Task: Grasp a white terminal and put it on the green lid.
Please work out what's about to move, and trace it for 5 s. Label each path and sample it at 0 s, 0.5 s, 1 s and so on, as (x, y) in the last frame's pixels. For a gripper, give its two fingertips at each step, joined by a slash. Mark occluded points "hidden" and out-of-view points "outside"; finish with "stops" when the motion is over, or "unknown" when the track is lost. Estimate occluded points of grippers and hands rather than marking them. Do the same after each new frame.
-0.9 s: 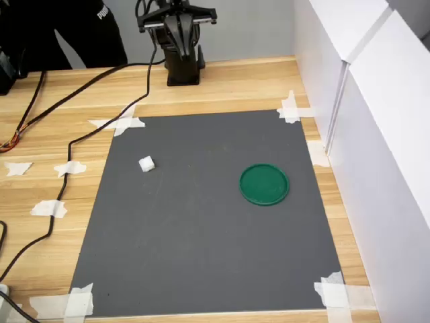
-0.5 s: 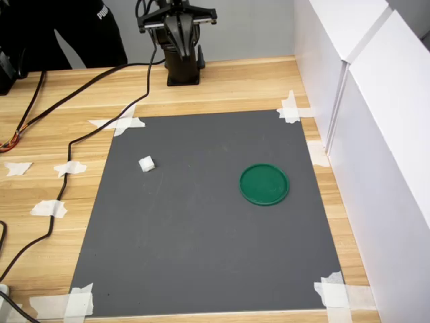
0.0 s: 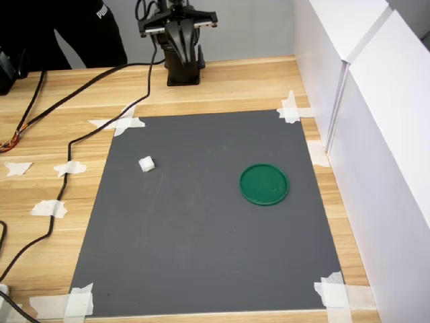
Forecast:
white terminal block: (146, 164) (146, 164) (146, 164) (146, 164) (146, 164) (146, 164) (146, 164) (146, 164) (146, 164) (146, 164) (171, 146)
gripper: (188, 66)/(188, 66) (183, 61)/(183, 61) (164, 80)/(164, 80) (163, 81)/(134, 91) (155, 89)/(116, 106) (151, 119)/(114, 137) (155, 128)/(122, 147) (159, 144)/(129, 163) (158, 151)/(131, 169) (150, 158)/(138, 166) (163, 140)/(151, 149)

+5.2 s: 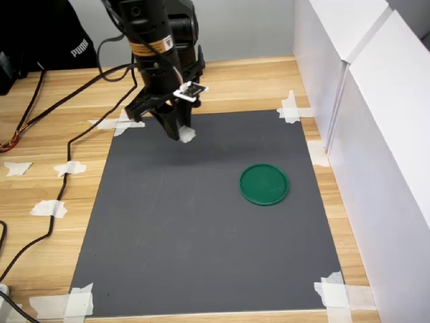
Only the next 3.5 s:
white terminal block: (186, 134) (238, 133) (256, 149) (266, 168) (269, 177) stops
gripper: (185, 127)/(174, 137) (238, 122)/(230, 133) (256, 154)/(249, 166) (259, 167)/(252, 179) (266, 165)/(258, 181) (271, 143)/(257, 164) (185, 104)/(185, 104) (151, 68)/(151, 68)

